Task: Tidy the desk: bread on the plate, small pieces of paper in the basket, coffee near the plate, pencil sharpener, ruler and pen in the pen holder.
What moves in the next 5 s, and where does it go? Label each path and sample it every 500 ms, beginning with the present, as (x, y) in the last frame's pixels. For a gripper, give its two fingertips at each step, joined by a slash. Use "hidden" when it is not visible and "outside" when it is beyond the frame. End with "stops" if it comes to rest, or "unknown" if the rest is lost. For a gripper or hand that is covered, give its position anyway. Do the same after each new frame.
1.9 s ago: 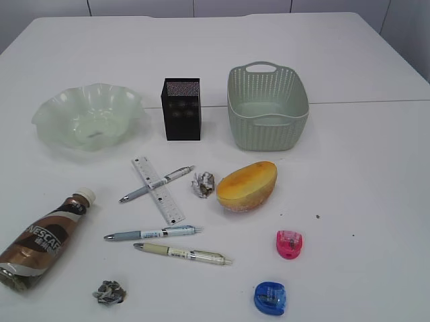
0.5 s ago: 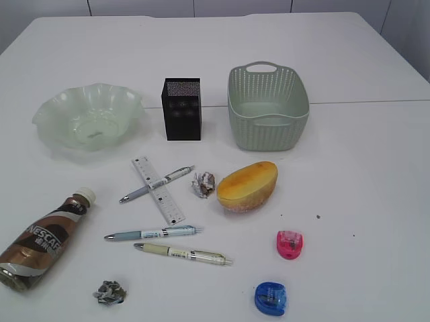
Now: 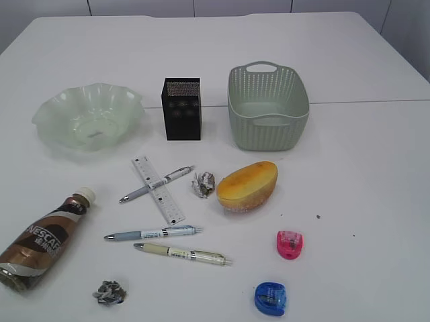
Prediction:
golden bread roll: (247, 187) (247, 187) (247, 187) (247, 187) (247, 187) (247, 187) (246, 187) (246, 187) (234, 173) (173, 122) (89, 81)
robot's left gripper: outside outside (100, 87)/(129, 103) (212, 128)/(240, 148) (230, 157)/(255, 177) (237, 164)/(263, 184) (239, 180)/(261, 197) (245, 189)/(253, 195) (240, 166)/(249, 170) (188, 122)/(197, 125) (85, 83)/(95, 83)
robot's right gripper: outside outside (417, 169)/outside (403, 174)/outside (404, 173)/outside (404, 173)/outside (404, 172)/outside (407, 171)/outside stops

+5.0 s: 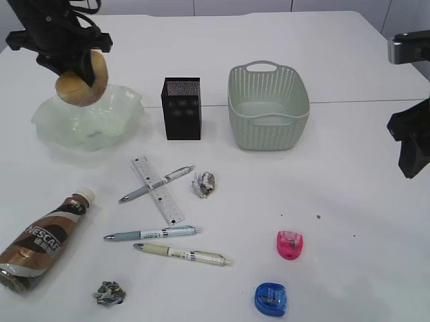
golden bread roll: (82, 79) (77, 75) (91, 108) (94, 113) stops
robot's left gripper: (80, 80)/(90, 81) (71, 71)/(87, 71) (75, 95)/(106, 95) (72, 97)/(102, 96) (23, 73)/(59, 76) outside/(23, 8) outside outside stops
robot's right gripper: (410, 172)/outside (407, 172)/outside (387, 175)/(427, 172) (371, 176)/(412, 177) (324, 181)/(362, 178) (295, 154)/(331, 151) (292, 144)/(328, 141) (219, 166)/(255, 163) (165, 146)/(196, 141) (181, 165)/(209, 158) (189, 183)/(216, 174)

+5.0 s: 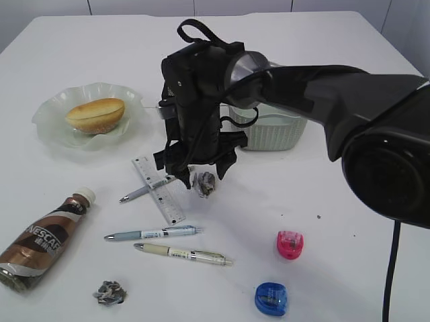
crumpled paper ball: (204, 184) (209, 183) (210, 182) (212, 182) (213, 182) (205, 153) (224, 86) (273, 51) hidden hidden hidden
robot's right gripper: (189, 183)/(216, 174) (194, 192)/(221, 184) (196, 192)/(222, 184) (197, 191)/(223, 182) (212, 186)/(213, 186) (197, 160)/(197, 160) (213, 79)/(214, 79) (278, 53)/(280, 53) (256, 83)/(279, 82) (237, 76)/(260, 78) (225, 80)/(251, 77)

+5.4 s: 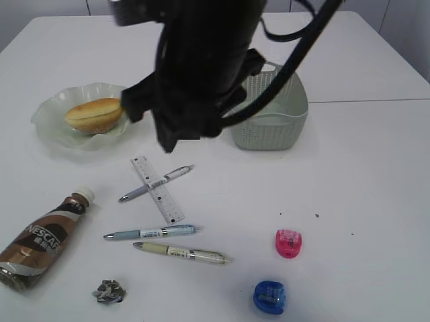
crumpled paper ball: (110, 292) (110, 292) (110, 292) (110, 292) (110, 292) (111, 291) (112, 291) (113, 290) (115, 290) (101, 266) (100, 163)
robot's right gripper: (170, 140)/(200, 126) (132, 235)/(164, 218) (86, 283)/(121, 264) (80, 290)/(113, 272) (84, 302)/(116, 284) (85, 297)/(116, 278) (91, 302)/(121, 283) (91, 303)/(121, 284) (100, 300)/(115, 291) (96, 274)/(96, 274) (75, 173)/(75, 173)

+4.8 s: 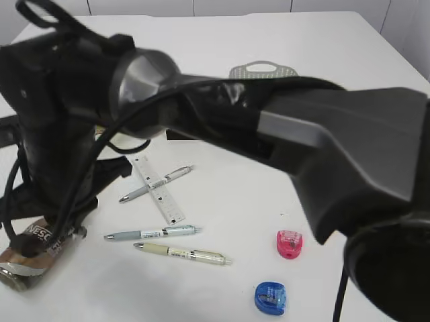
crumpled paper ball: (73, 228) (144, 69) (244, 38) (264, 72) (270, 116) (271, 123) stops
robot's left gripper: outside outside outside outside outside outside outside (8, 158)/(41, 170) (46, 187)/(74, 199) (45, 207)/(73, 217) (49, 225)/(76, 234)
robot's right gripper: (65, 232)/(65, 232) (140, 61)/(140, 61) (257, 25)/(257, 25) (243, 74)/(254, 73) (243, 89)/(268, 87) (236, 71)/(259, 69) (288, 89)/(314, 82) (355, 74)/(387, 65) outside outside outside

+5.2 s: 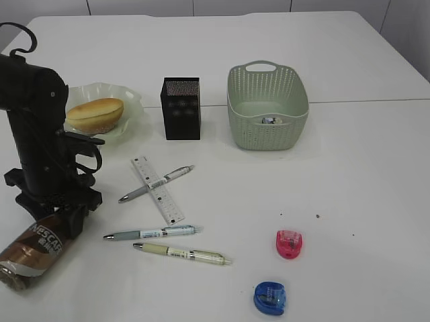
brown Nescafe coffee bottle: (42, 241) (36, 205) (31, 168) (33, 142) (46, 139) (60, 152) (61, 153) stops
robot's left gripper: (52, 226)/(74, 233) (57, 225)/(72, 229) (37, 166)/(54, 167) (28, 112)/(45, 113) (38, 144)/(54, 143) (59, 138)/(74, 137) (58, 142)/(76, 142) (48, 133)/(82, 135) (13, 106)/(51, 108) outside outside
robot's right gripper: outside outside outside outside outside outside outside outside outside outside (368, 140)/(406, 139)

